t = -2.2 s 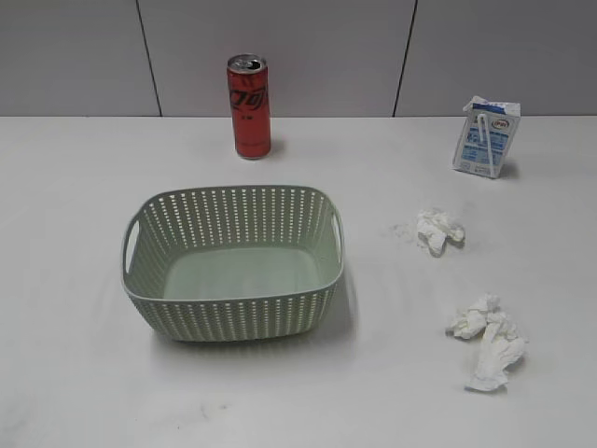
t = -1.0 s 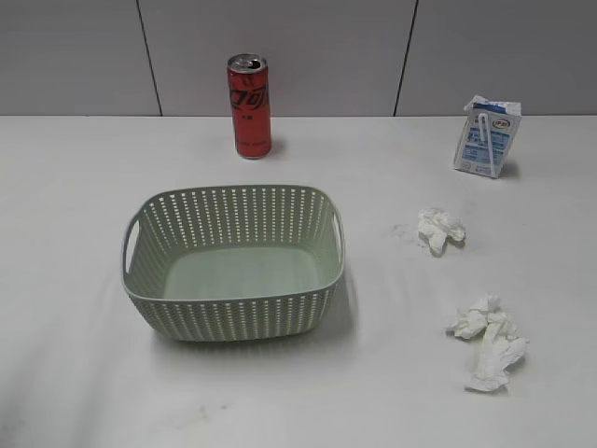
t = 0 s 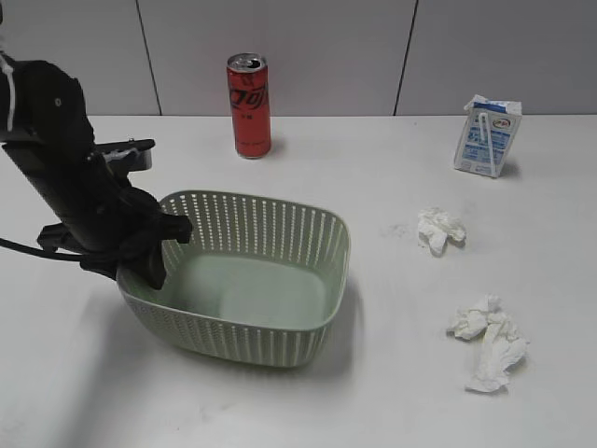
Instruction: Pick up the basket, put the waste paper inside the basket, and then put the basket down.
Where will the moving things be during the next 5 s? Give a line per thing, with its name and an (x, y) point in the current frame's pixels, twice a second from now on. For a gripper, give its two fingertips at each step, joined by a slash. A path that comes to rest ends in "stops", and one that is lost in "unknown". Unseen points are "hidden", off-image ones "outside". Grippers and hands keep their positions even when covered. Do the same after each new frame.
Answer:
green perforated plastic basket: (235, 278) (223, 256) (204, 267) (203, 268) (204, 265) (206, 263) (219, 251) (231, 243) (233, 246) stops
small crumpled white tissue: (440, 231) (440, 231) (440, 231) (440, 231) (442, 231) (444, 231) (386, 180) (313, 214) (294, 281) stops
crumpled white tissue wad: (473, 317) (473, 317) (473, 317) (473, 317) (473, 317) (473, 317) (473, 317) (473, 317) (472, 317) (469, 317) (442, 280)
robot's left gripper: (140, 286)/(159, 285) (126, 258)/(146, 257) (97, 297)/(118, 293) (104, 290)/(124, 285) (104, 289)/(125, 284) (105, 288)/(126, 284) (116, 282)/(136, 277) (141, 262)/(160, 257) (138, 270)/(157, 265) stops
robot's right gripper: outside outside outside (561, 227)/outside (424, 209)/(460, 204) (426, 238)/(456, 234) (413, 157)/(416, 156) (262, 183)/(304, 164) (433, 211)/(482, 198) (453, 323)/(500, 311) (461, 280)/(464, 279)

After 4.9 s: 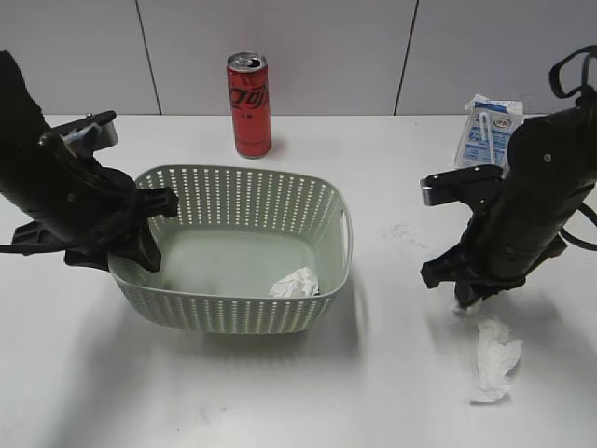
green perforated plastic basket: (231, 248) (231, 248) (231, 248) (231, 248) (231, 248) (231, 248) (231, 248) (266, 214) (281, 215) stops
small crumpled white tissue: (296, 286) (296, 286) (297, 285) (301, 285) (301, 285) (301, 285) (303, 284) (327, 244) (337, 240) stops
crumpled white tissue wad: (470, 299) (293, 181) (264, 273) (275, 276) (275, 276) (275, 276) (277, 275) (304, 237) (316, 233) stops
long crumpled white tissue: (495, 361) (495, 361) (495, 361) (495, 362) (479, 323) (422, 158) (261, 263) (271, 248) (278, 253) stops
robot's left gripper: (137, 270)/(156, 266) (138, 270)/(157, 265) (137, 271)/(157, 267) (137, 271)/(157, 266) (138, 270)/(157, 265) (138, 270)/(157, 265) (139, 271)/(158, 266) (174, 238)/(192, 233) (185, 241)/(224, 232) outside outside
robot's right gripper: (464, 299)/(468, 297) (289, 130)/(292, 129) (272, 186)/(319, 166) (476, 289)/(534, 284) (468, 356)/(517, 356) (408, 130)/(410, 130) (242, 222)/(277, 205) (429, 82)/(479, 72) (582, 36)/outside outside outside

